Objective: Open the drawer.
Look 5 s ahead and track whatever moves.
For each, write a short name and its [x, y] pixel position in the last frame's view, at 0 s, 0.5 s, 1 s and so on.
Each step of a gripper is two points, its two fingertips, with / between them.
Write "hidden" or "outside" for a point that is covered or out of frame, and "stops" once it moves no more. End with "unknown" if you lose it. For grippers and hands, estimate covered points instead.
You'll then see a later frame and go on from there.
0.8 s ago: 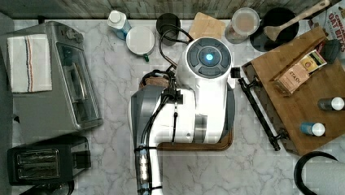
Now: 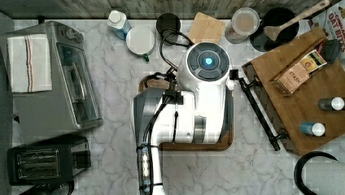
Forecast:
gripper: [200, 98]/[178, 80] [203, 108]/[177, 100] [208, 118]/[183, 119] [223, 115]/[199, 123] [246, 109]/[223, 121] [254, 112]/[234, 125] [249, 119]/[231, 131] [259, 110]/[239, 122] [267, 100]/[247, 114] [272, 102]/[252, 114] [275, 107]/[253, 118]

